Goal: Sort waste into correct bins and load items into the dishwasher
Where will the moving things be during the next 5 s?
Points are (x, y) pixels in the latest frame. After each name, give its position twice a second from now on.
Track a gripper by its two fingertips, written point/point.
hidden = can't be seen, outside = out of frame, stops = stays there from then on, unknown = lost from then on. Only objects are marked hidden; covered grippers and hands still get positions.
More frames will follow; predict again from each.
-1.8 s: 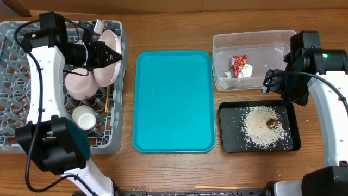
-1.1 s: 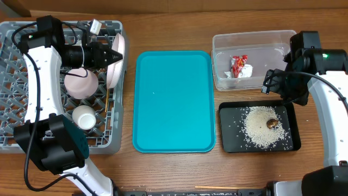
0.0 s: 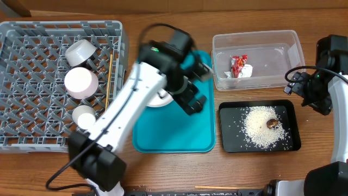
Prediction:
pink plate: (158, 87) (158, 87) (158, 81) (141, 64) (115, 58) (113, 67) stops
robot's left gripper: (180, 91)/(199, 109) (175, 78)/(195, 94) (179, 102)/(179, 102) (152, 56)/(152, 56) (121, 56)/(121, 56) (102, 63)/(121, 60) (151, 75)/(178, 90) (192, 130)/(205, 155) (201, 154)/(208, 181) (207, 153)/(211, 181) (210, 148)/(214, 176)
robot's right gripper: (289, 95)/(313, 108) (287, 94)/(312, 108) (287, 94)/(311, 108) (287, 94)/(311, 107) (287, 94)/(311, 107) (287, 94)/(311, 108) (287, 94)/(311, 108) (296, 98)/(320, 114) (296, 97)/(319, 113) (295, 97)/(319, 113) (293, 96)/(316, 113)

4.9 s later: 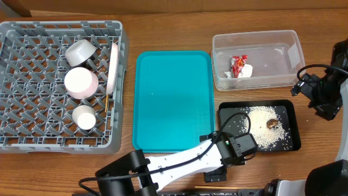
wooden chopstick: (228, 188) (228, 188) (228, 188) (228, 188) (228, 188) (228, 188) (228, 188) (228, 188) (228, 188) (228, 188) (232, 180)
robot's left gripper: (208, 144)/(212, 173) (208, 164)/(214, 191) (208, 168)/(210, 175) (204, 183)/(204, 183) (206, 192)/(206, 192) (200, 191)/(200, 191) (201, 194)/(201, 194) (201, 181)/(201, 181) (202, 186)/(202, 187) (197, 190)/(197, 190) (200, 177)/(200, 177)

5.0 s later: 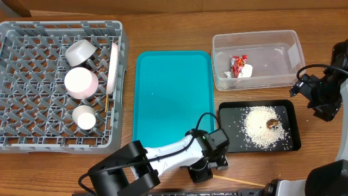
wooden chopstick: (232, 180) (235, 157) (235, 157) (235, 157) (235, 156) (232, 156) (228, 157) (219, 130) (172, 81) (128, 63) (99, 70)
robot's left gripper: (200, 177)/(200, 177) (192, 160)/(194, 165) (207, 142)/(213, 164) (218, 138)/(218, 160) (217, 142)/(217, 161) (214, 154)/(214, 154) (210, 156)/(210, 156) (209, 143)/(209, 143) (160, 98)/(160, 98) (105, 78)/(105, 78) (100, 93)/(100, 93)

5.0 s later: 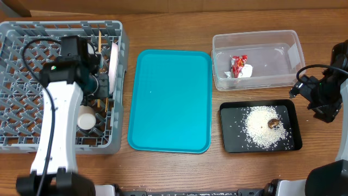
wooden chopstick: (99, 69) (105, 91) stops
robot's left gripper: (100, 92)/(100, 92) (89, 100)/(116, 99) (88, 88)/(118, 85) (92, 113)/(122, 112) (90, 133)/(123, 133) (93, 140)/(124, 140) (94, 142)/(125, 141) (94, 142)/(125, 141) (94, 142)/(125, 141) (94, 142)/(125, 141) (100, 115)/(130, 119)
robot's right gripper: (291, 98)/(314, 115) (291, 98)/(314, 116) (248, 73)/(273, 80) (239, 75)/(266, 79) (258, 109)/(289, 110) (260, 106)/(293, 107) (256, 110)/(286, 106) (244, 116)/(273, 109) (248, 114)/(276, 109) stops

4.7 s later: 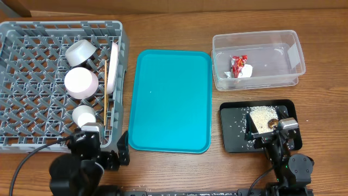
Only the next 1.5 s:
robot's left gripper: (93, 132)/(125, 133) (100, 111)/(129, 113) (102, 114)/(130, 115) (102, 114)/(130, 115)

